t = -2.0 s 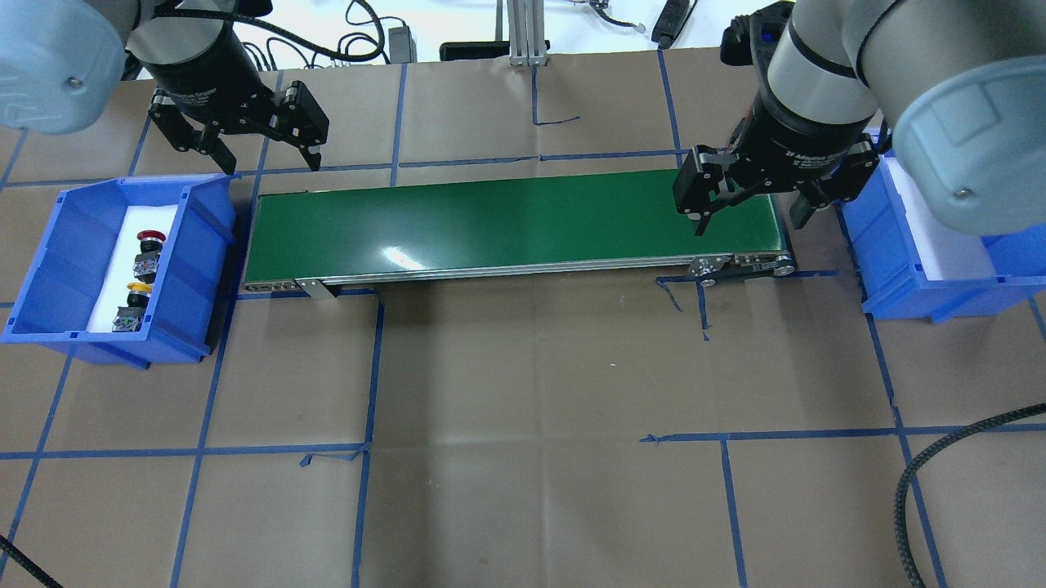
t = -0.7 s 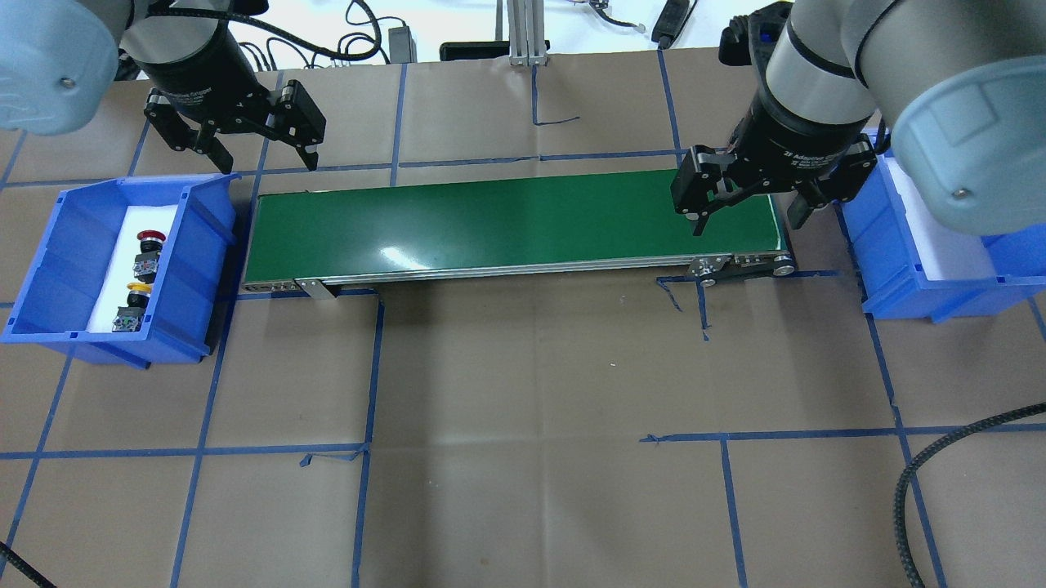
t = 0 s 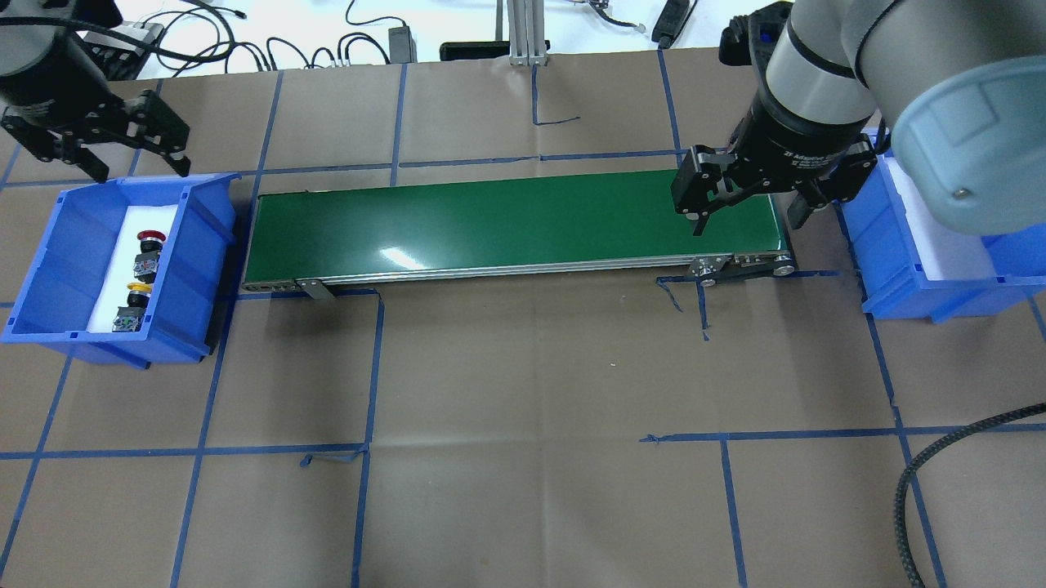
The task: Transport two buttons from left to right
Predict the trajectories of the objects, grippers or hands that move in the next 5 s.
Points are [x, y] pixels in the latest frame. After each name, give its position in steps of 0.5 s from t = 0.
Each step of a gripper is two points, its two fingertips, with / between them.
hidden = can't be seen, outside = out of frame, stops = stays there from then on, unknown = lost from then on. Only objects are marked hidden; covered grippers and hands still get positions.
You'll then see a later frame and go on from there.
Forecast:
yellow-capped push button: [132, 307] [132, 307] [132, 307] [132, 307] [132, 307] [132, 307] [132, 307] [132, 307] [122, 292] [139, 245] [156, 197]
robot's left gripper: [112, 177]/[188, 171] outside/[71, 214] [6, 252]/[73, 250] [46, 271]/[108, 270] [93, 291]/[150, 289] [111, 299]/[166, 298] [119, 302]/[163, 301] [131, 302]/[151, 301] [94, 272]/[115, 271] [54, 218]/[76, 217] [136, 179]/[159, 177]

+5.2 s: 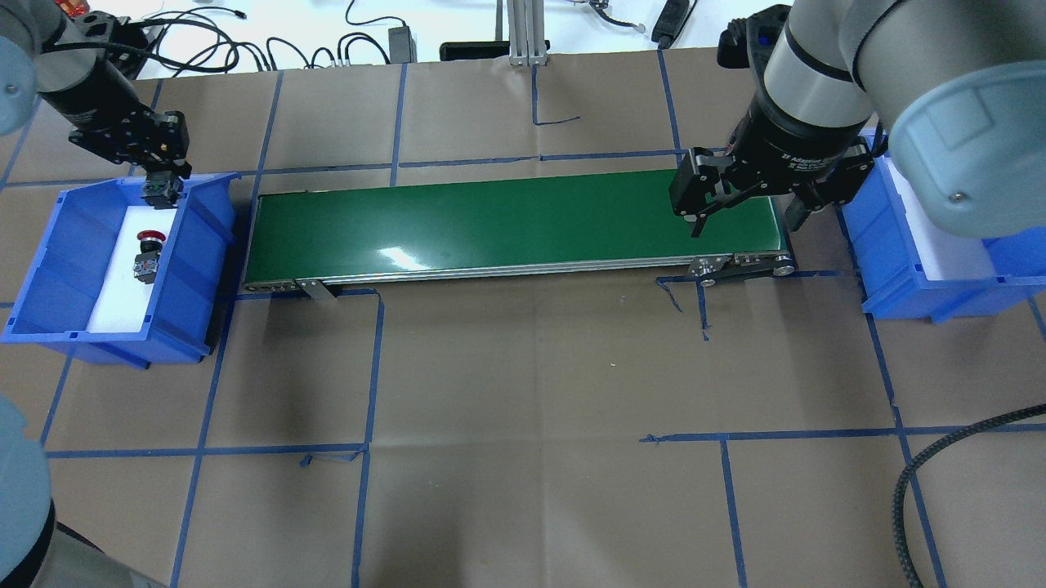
yellow-capped push button: [162, 181] [227, 184] [276, 199] [292, 210] [296, 214] [311, 213] [326, 212] [337, 212] [350, 211] [365, 211] [377, 210]
robot's left gripper: [167, 176]/[189, 174] [225, 179]/[246, 177] [275, 196]/[295, 193] [291, 211]/[311, 209] [284, 204]/[312, 201] [239, 169]/[300, 162] [184, 128]/[252, 123] [88, 133]/[155, 131] [41, 158]/[103, 158] [69, 177]/[125, 177] [98, 204]/[153, 205]

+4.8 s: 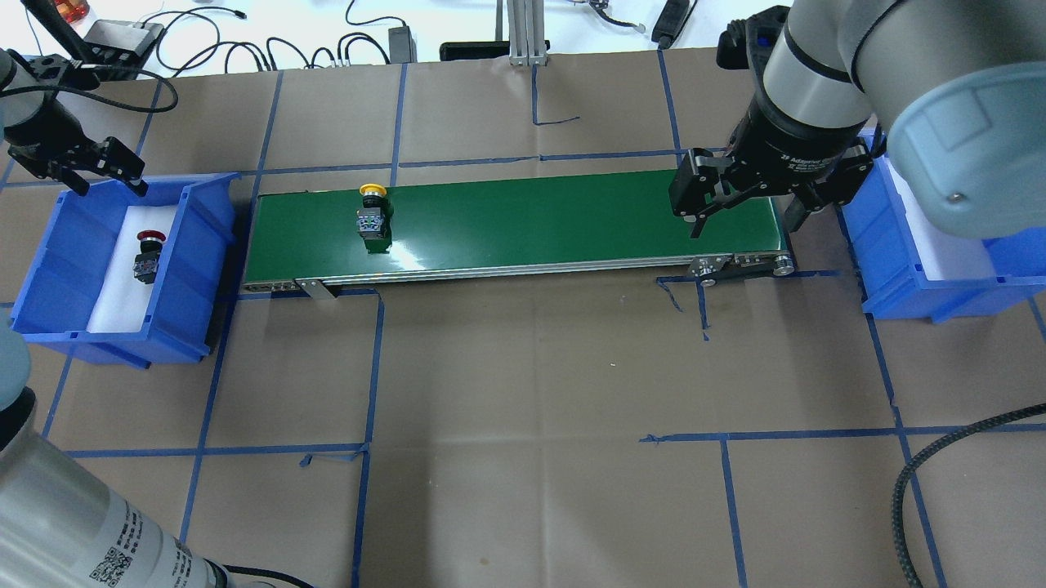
yellow-capped push button: [373, 211] [382, 210] [396, 208] [410, 207] [420, 207] [439, 206] [454, 206] [468, 205] [482, 203] [496, 203] [505, 201]
red-capped push button: [149, 256] [149, 256] [149, 256] [149, 256] [149, 256] [149, 256] [133, 239] [93, 206] [82, 173] [161, 151] [244, 156]
robot's left gripper: [84, 190]/[139, 190] [110, 214]/[163, 215] [125, 230]/[178, 232] [131, 235]/[179, 236] [140, 238]/[171, 238] [144, 239]/[167, 239] [127, 223]/[151, 223] [83, 189]/[109, 189] [62, 156]/[89, 155] [149, 132]/[177, 130] [262, 149]/[288, 148]

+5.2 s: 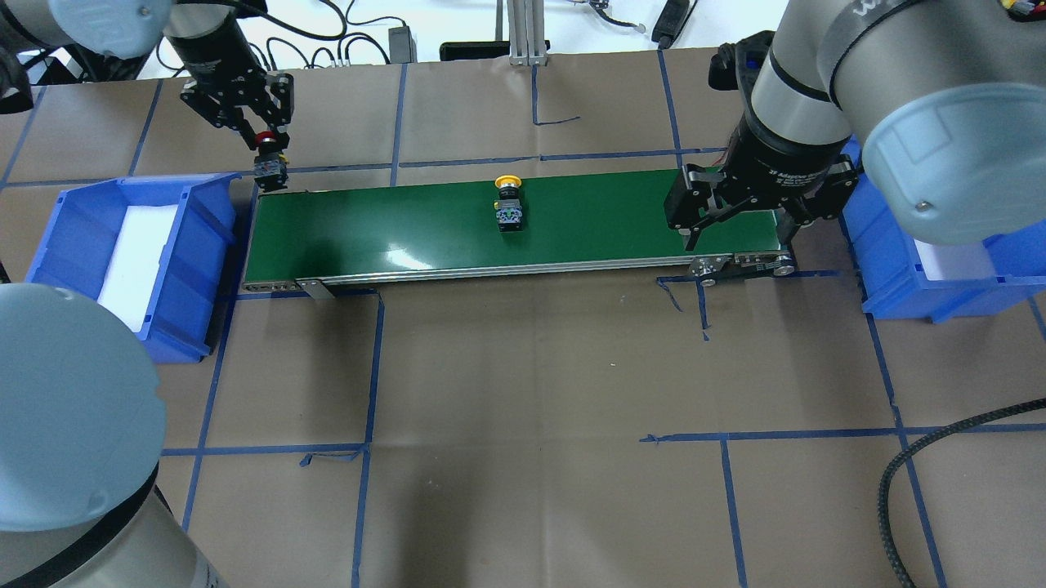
yellow-capped push button: [508, 201] [527, 200] [542, 199] [552, 199] [573, 197] [589, 196] [604, 195] [619, 194] [633, 194] [644, 194] [673, 190]
red-capped push button: [270, 160] [290, 189] [304, 211] [308, 216] [324, 217] [339, 217] [354, 216] [369, 215] [383, 215] [394, 214] [415, 212]
robot's left gripper: [281, 161]/[306, 160] [293, 184]/[317, 184] [295, 198]/[318, 199] [291, 195]/[316, 196] [257, 151]/[314, 153] [225, 111]/[290, 114] [210, 109]/[281, 110] [235, 112]/[307, 113] [242, 119]/[315, 120] [240, 151]/[314, 153] [240, 150]/[314, 152]
robot's right gripper: [691, 235]/[777, 230] [683, 208]/[767, 203] [670, 201]/[746, 197] [666, 204]/[741, 200] [657, 193]/[727, 189] [645, 158]/[709, 155] [643, 168]/[706, 164] [633, 175]/[694, 173] [626, 183]/[685, 183] [625, 195]/[682, 196] [642, 201]/[682, 200]

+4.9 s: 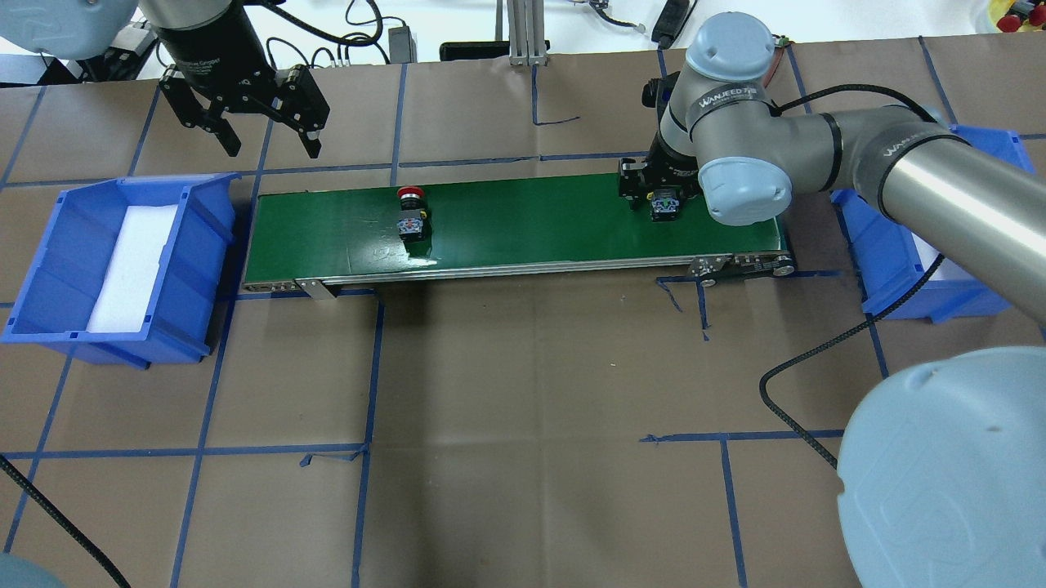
yellow-capped push button: [665, 193] [700, 178] [802, 172] [914, 167] [976, 181] [953, 229] [945, 244] [939, 254] stops
red-capped push button: [412, 212] [428, 211] [442, 210] [457, 209] [471, 209] [483, 207] [498, 206] [513, 206] [527, 204] [541, 204] [555, 204]
robot's left gripper: [240, 152]/[314, 153] [240, 145]/[314, 146] [241, 144]/[314, 145] [241, 143]/[314, 144] [238, 151]/[310, 153] [208, 174]/[280, 176] [206, 165]/[279, 165] [227, 159]/[299, 153] [234, 156]/[305, 149] [248, 156]/[320, 152] [251, 156]/[322, 153]
robot's right gripper: [635, 199]/[684, 199] [683, 187]/[709, 187] [811, 129]/[842, 127] [960, 132]/[993, 128] [957, 199]/[987, 195] [943, 239]/[969, 235] [931, 255]/[956, 251] [927, 265]/[957, 262] [933, 245]/[990, 238] [957, 163]/[1030, 155] [883, 115]/[961, 111]

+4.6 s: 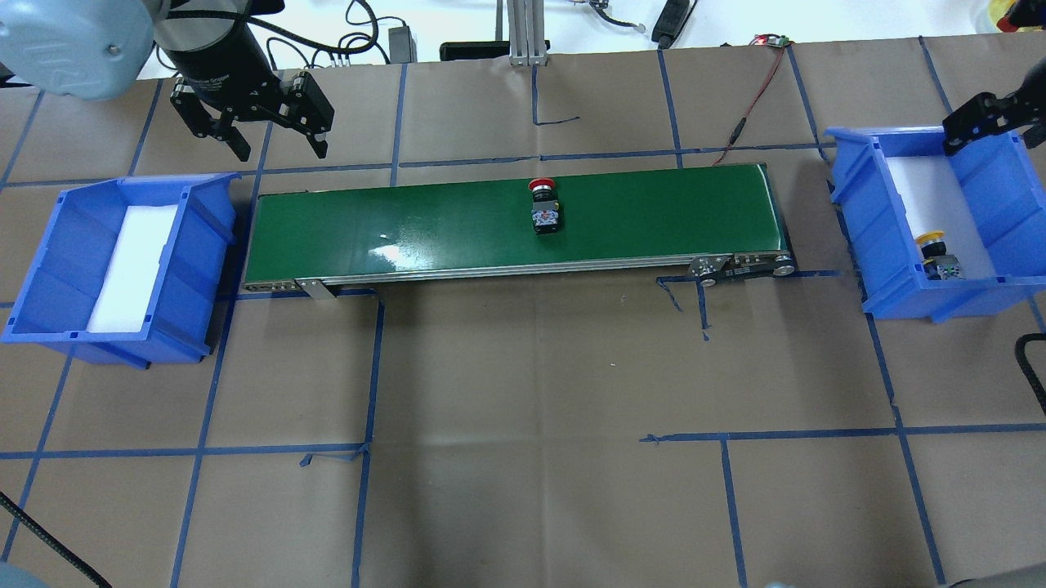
red-capped push button: [544, 204] [558, 204] [572, 203] [586, 203] [599, 201] [613, 200] [627, 199] [644, 198] [660, 197] [674, 196] [680, 196]
robot's right gripper: [953, 145]/[1029, 137] [852, 115]/[930, 112] [731, 136]/[810, 137] [707, 151]/[785, 153] [707, 152]/[785, 153] [717, 154]/[795, 153] [723, 152]/[801, 150] [701, 161]/[772, 160] [666, 174]/[727, 175] [656, 186]/[715, 186] [661, 195]/[713, 195]

